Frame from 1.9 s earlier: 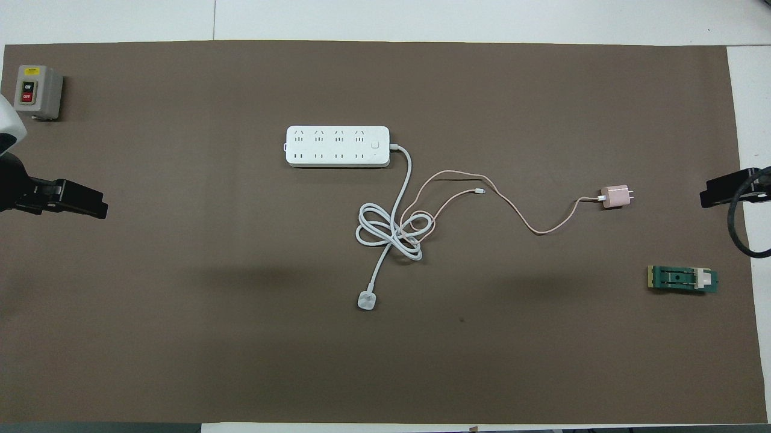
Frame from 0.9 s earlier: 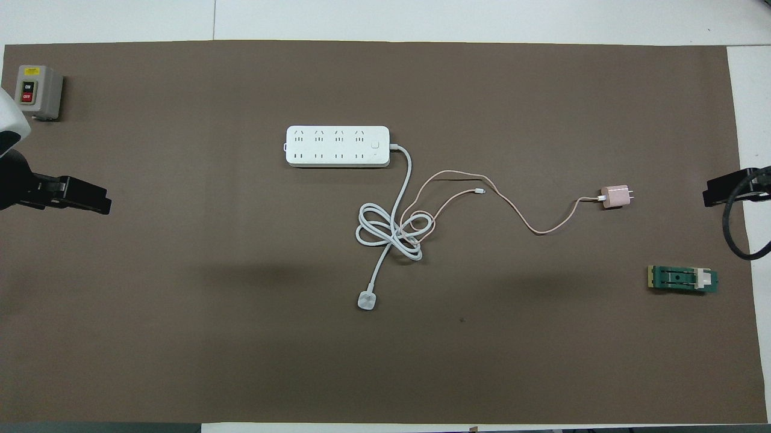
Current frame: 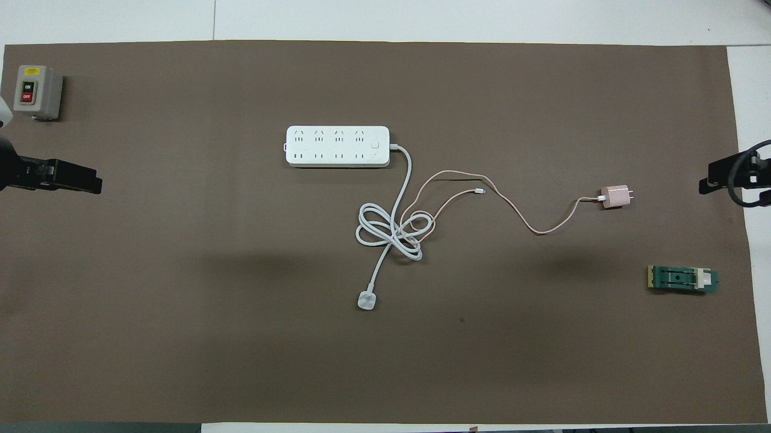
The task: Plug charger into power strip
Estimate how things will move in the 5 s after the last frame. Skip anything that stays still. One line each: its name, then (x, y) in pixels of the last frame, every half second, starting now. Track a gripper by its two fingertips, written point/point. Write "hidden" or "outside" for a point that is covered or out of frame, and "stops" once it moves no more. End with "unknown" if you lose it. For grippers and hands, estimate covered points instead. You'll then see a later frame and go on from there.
robot's right gripper: (762, 199)/(705, 187) (724, 217)/(687, 182) (684, 214)/(659, 173) (641, 211)/(625, 170) (622, 209)/(610, 166) (612, 216)/(599, 173) (624, 214)/(613, 173) (616, 219)/(603, 180) (619, 217)/(606, 178) (619, 216)/(609, 183) (618, 213)/(611, 192)

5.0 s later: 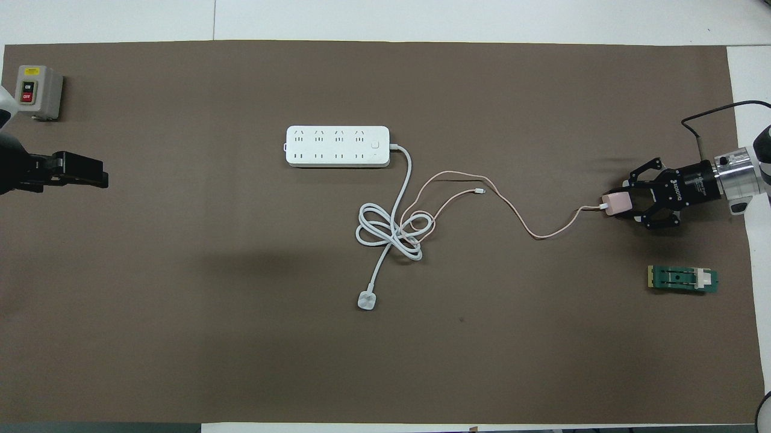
pink charger with cable: (618, 203) (582, 164) (508, 138) (400, 137) (330, 149) (308, 161) (310, 163) (314, 159) stops
robot's left gripper: (101, 180)/(39, 185) (101, 180)/(39, 185) (101, 180)/(39, 185) (97, 180)/(36, 185) (126, 188)/(72, 197) (155, 151)/(132, 171) (193, 129)/(185, 143) (240, 121)/(239, 139) (269, 124)/(268, 148) (291, 125)/(290, 150) (303, 131)/(302, 157)
robot's right gripper: (618, 213)/(611, 192) (583, 176)/(576, 153) (520, 151)/(513, 125) (397, 153)/(392, 124) (322, 170)/(317, 140) (307, 179)/(303, 150) (315, 181)/(311, 153) (318, 177)/(315, 149) stops

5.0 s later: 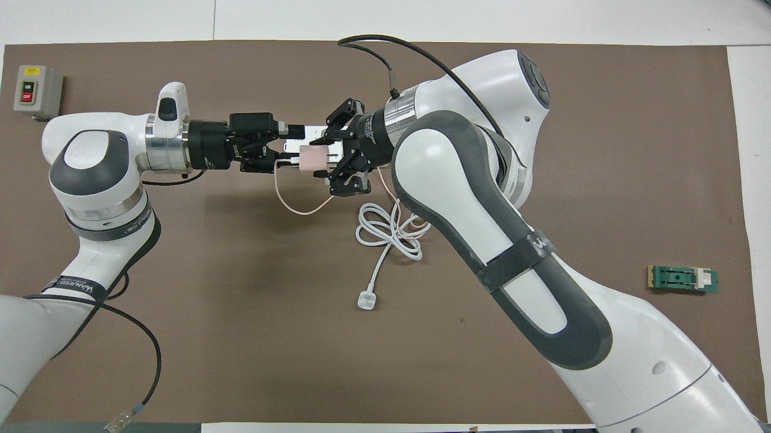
pink charger with cable: (314, 158) (313, 158) (314, 158) (314, 158) (314, 157) (313, 155) (307, 152) (256, 157) (218, 156) (243, 140) (251, 136)
robot's left gripper: (303, 131)/(301, 157) (303, 128)/(308, 152) (304, 139)/(311, 157) (308, 144)/(314, 160) (313, 148)/(317, 158) (314, 151)/(316, 156) (312, 149)/(314, 155) (255, 159)/(255, 162) (212, 157)/(204, 156) (249, 143)/(240, 134) (251, 144)/(246, 130)
robot's right gripper: (316, 175)/(315, 147) (316, 175)/(315, 147) (317, 175)/(315, 147) (317, 175)/(315, 147) (317, 174)/(315, 146) (315, 173)/(314, 145) (319, 180)/(316, 137) (345, 164)/(346, 112) (444, 115)/(447, 59) (500, 130)/(478, 78) (579, 125)/(535, 100)

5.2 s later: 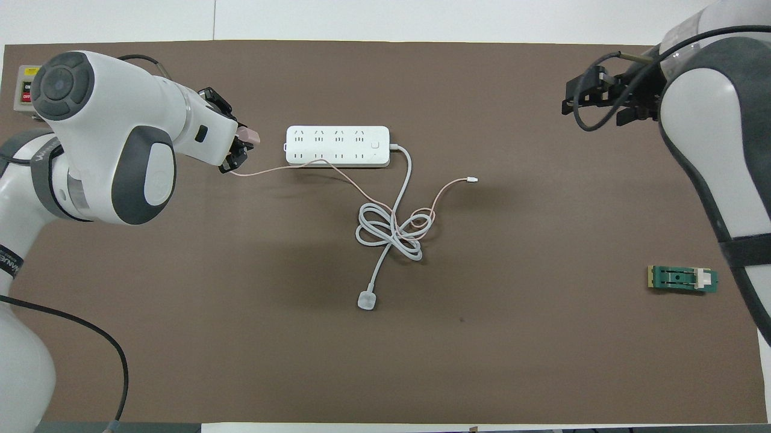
robot's left gripper: (247, 145)/(242, 130) (257, 146)/(253, 132) (284, 146)/(282, 132) (297, 152)/(295, 139) (290, 154)/(288, 140) (289, 155)/(288, 142) (291, 155)/(289, 142) stops
robot's right gripper: (616, 118)/(566, 108) (699, 136)/(638, 141) (736, 205)/(671, 210) (742, 196)/(675, 201) stops

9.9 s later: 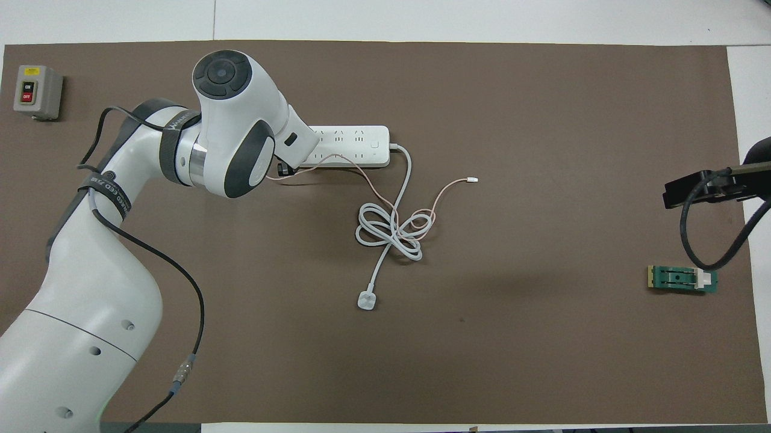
robot's left gripper: (296, 158)/(295, 146) (297, 159)/(296, 146) (297, 159)/(297, 146) (292, 162)/(291, 140) (281, 156)/(276, 113) (234, 144)/(220, 95) (158, 162)/(123, 114) (81, 153)/(22, 135) (88, 147)/(25, 147) (88, 172)/(22, 173) (79, 193)/(10, 194)

